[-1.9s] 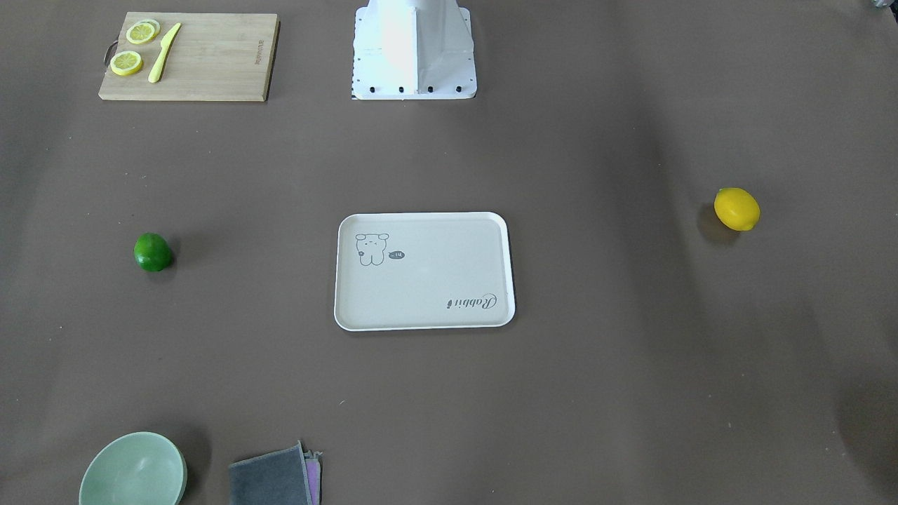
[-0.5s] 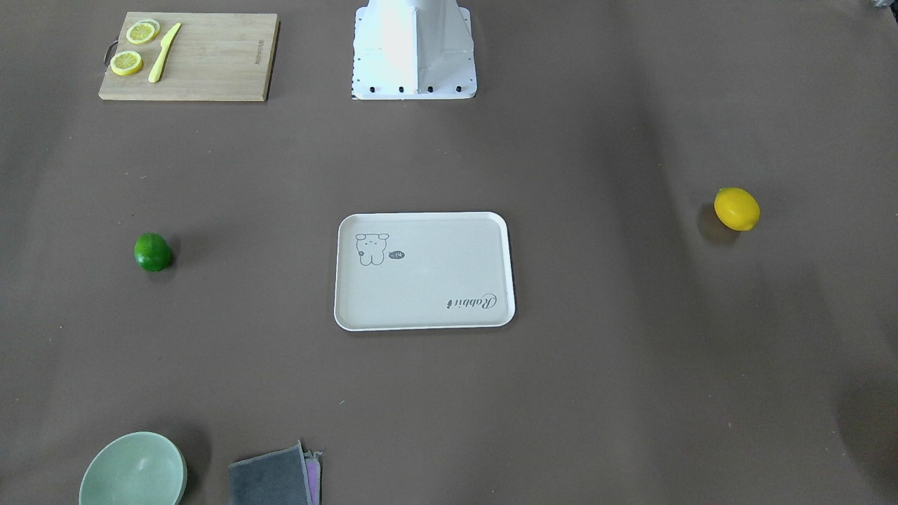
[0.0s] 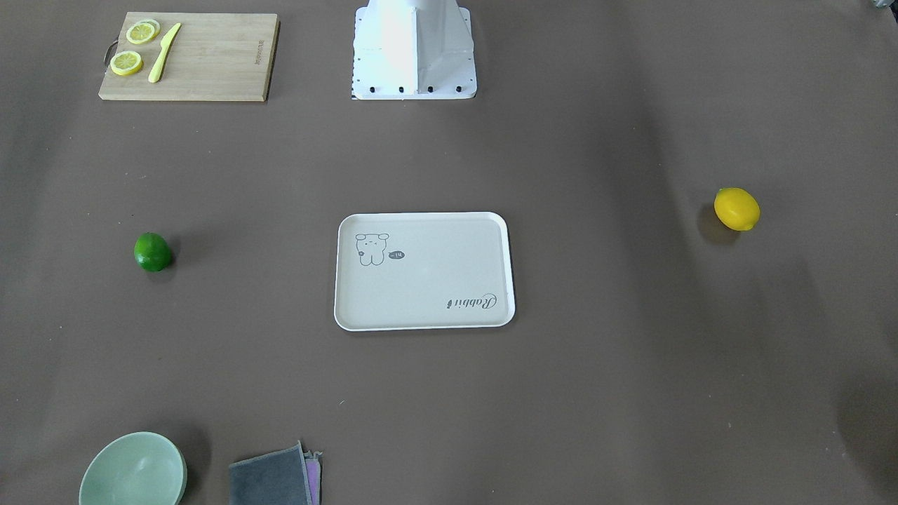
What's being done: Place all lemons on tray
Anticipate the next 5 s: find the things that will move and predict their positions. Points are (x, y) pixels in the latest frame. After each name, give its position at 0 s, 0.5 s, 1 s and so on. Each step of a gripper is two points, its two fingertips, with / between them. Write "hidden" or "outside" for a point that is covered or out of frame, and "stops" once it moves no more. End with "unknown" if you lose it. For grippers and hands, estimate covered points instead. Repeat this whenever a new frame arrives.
yellow lemon: (737, 209) (737, 209) (737, 209) (737, 209) (737, 209) (737, 209) (734, 209) (730, 209) (711, 212) (672, 217) (601, 224)
robot's left gripper: outside outside/(869, 179) (850, 203)/(810, 202) (806, 218)/(766, 218) (782, 214)/(745, 217) (771, 212)/(735, 216) (758, 208)/(722, 214) (744, 205)/(712, 210) (732, 206)/(704, 208) (688, 218)/(657, 216) (585, 221)/(552, 217)
robot's right gripper: outside outside (56, 238)/(4, 251) (70, 241)/(19, 254) stops

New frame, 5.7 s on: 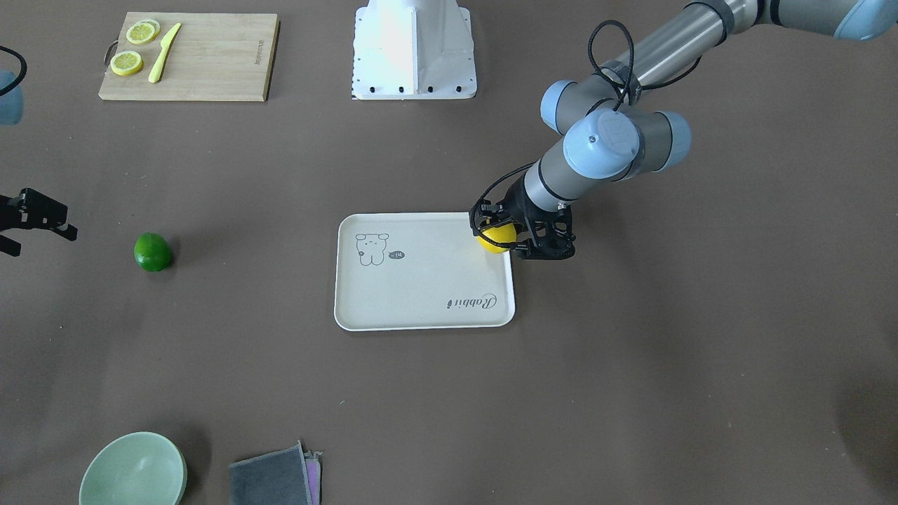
green lime: (153, 252) (153, 252) (153, 252) (153, 252) (153, 252) (153, 252) (153, 252) (188, 257) (235, 264) (315, 275) (386, 275)
robot's left gripper: (509, 232)/(477, 230) (508, 236)/(474, 234) (547, 258)/(501, 259) (650, 283)/(604, 282) (711, 295)/(664, 291) (719, 299)/(672, 295) stops
robot's right gripper: (74, 237)/(21, 252) (75, 238)/(23, 252) (93, 242)/(41, 255) (145, 231)/(93, 239) (180, 217)/(124, 224) (177, 234)/(121, 246) (172, 244)/(123, 256) (175, 254)/(144, 261) (242, 258)/(211, 263) (343, 272)/(313, 273) (364, 274)/(328, 275)

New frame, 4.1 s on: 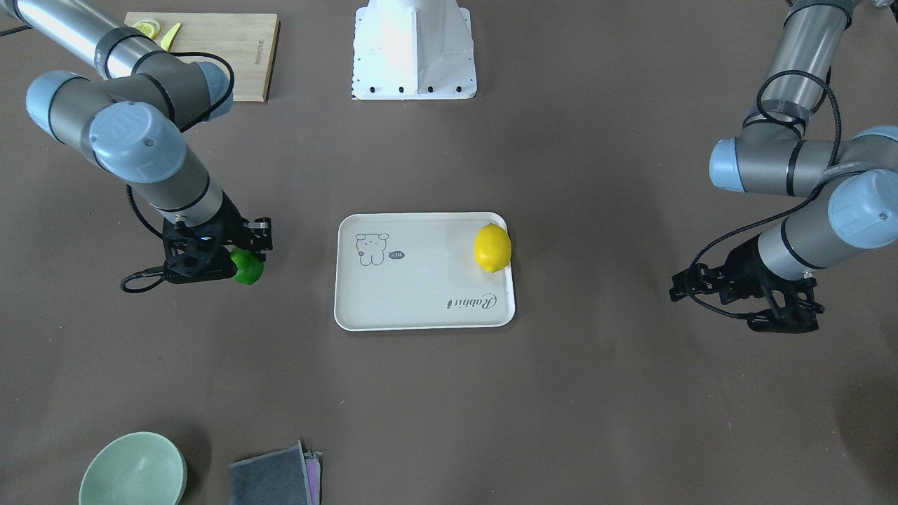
green lime: (244, 265) (330, 277) (398, 274) (464, 269) stops
robot's left gripper: (719, 299)/(673, 296) (718, 299)/(671, 296) (717, 299)/(670, 295) (716, 300)/(670, 296) (752, 306)/(705, 303) (861, 298)/(810, 292) outside outside outside outside outside
robot's right gripper: (261, 260)/(231, 263) (352, 273)/(322, 274) (366, 274)/(326, 275) (365, 275)/(312, 277) (290, 293)/(234, 299) (123, 292)/(61, 304) outside outside outside outside outside

